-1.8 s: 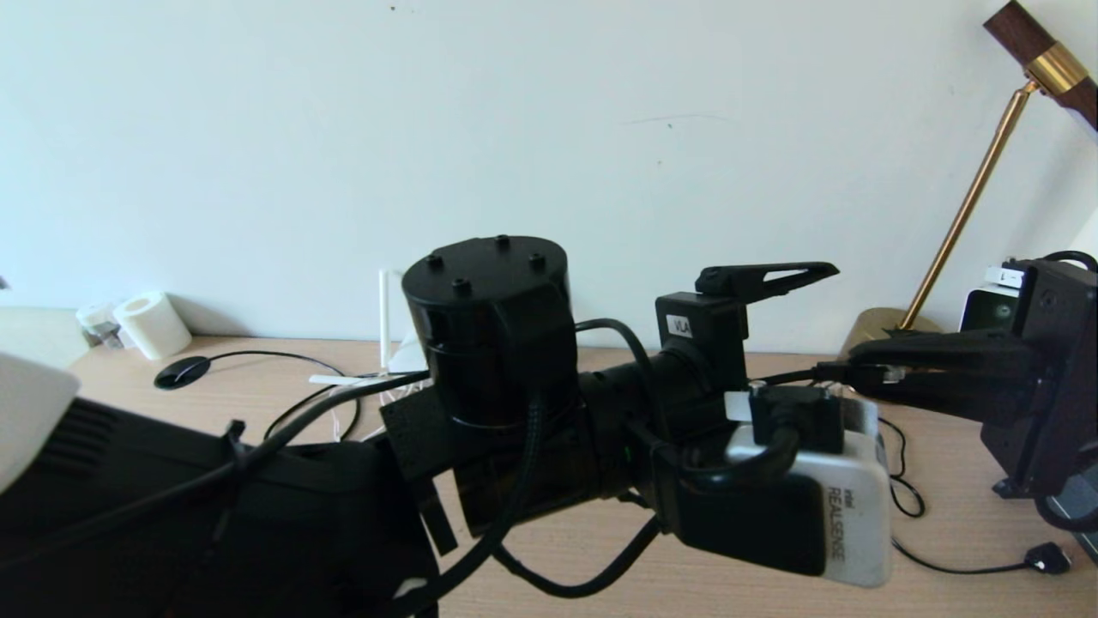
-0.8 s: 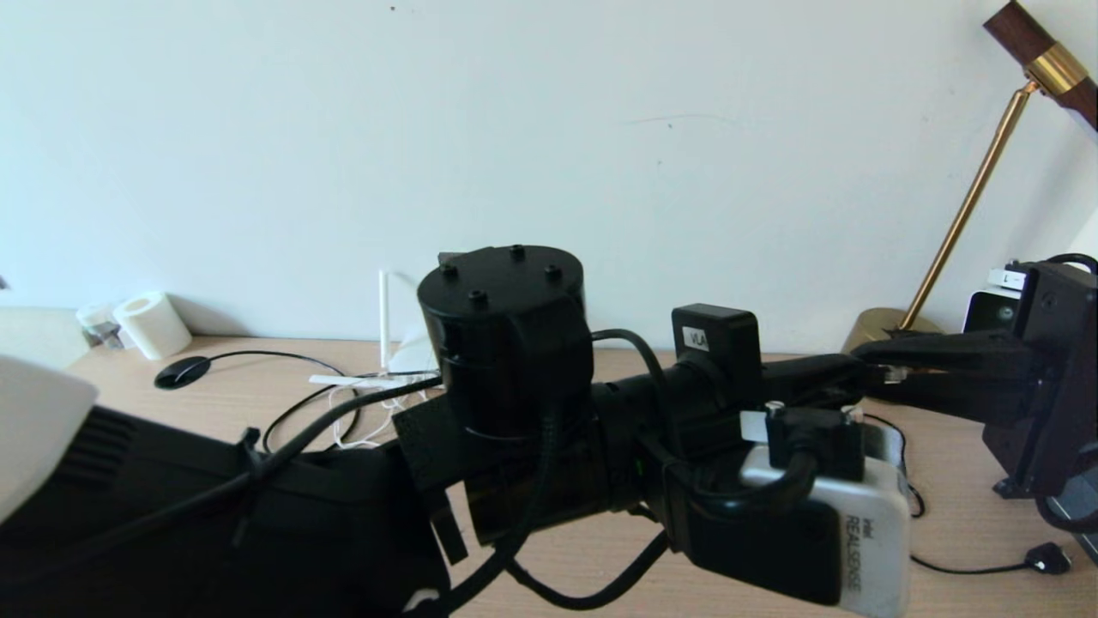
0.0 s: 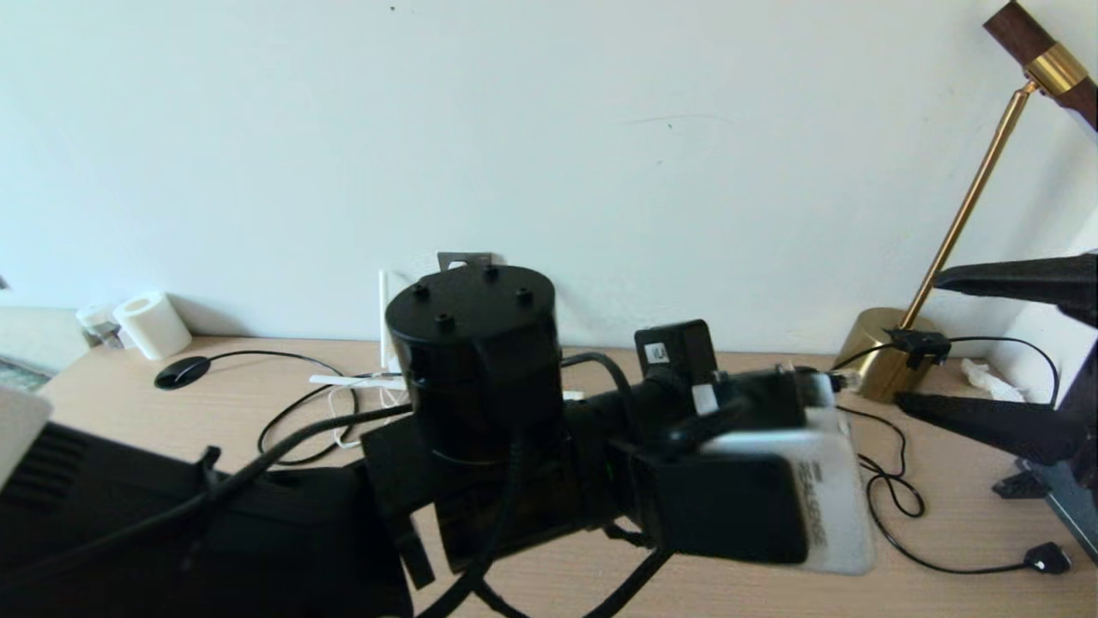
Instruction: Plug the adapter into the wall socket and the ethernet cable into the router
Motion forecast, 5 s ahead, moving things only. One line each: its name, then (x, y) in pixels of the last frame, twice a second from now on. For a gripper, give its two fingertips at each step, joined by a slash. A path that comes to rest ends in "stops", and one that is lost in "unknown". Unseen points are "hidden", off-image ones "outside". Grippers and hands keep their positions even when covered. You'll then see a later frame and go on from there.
black ethernet cable: (532, 450) (435, 450) (409, 475) (396, 494) (395, 502) (395, 510) (395, 515) (395, 515) (385, 515) (365, 507) (338, 479)
left gripper: (834, 374)/(837, 385) (670, 315)/(680, 323) (598, 345)/(607, 351) (565, 373)/(574, 378) (564, 390)/(572, 395) (567, 406)/(575, 411) (576, 413)/(585, 418) (576, 406)/(585, 410) (567, 420)/(575, 425) (532, 416)/(540, 422) (465, 385)/(474, 389)

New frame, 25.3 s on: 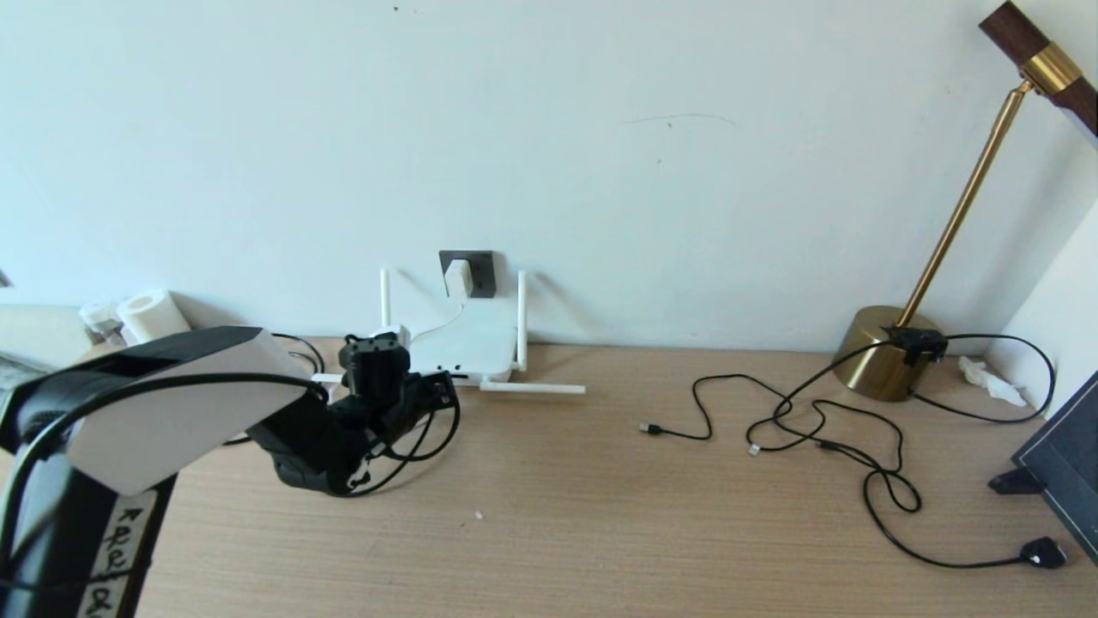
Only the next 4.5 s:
black ethernet cable: (311, 446) (311, 447) (311, 448) (307, 459) (306, 469) (310, 476) stops
left gripper: (434, 373)/(443, 374) (433, 375)/(442, 377) (432, 378)/(441, 379) (423, 399)/(431, 402) (436, 419)/(446, 421) (454, 433)/(467, 435) (459, 440)/(490, 445) (449, 443)/(498, 449) (450, 439)/(494, 448) (474, 438)/(482, 452)

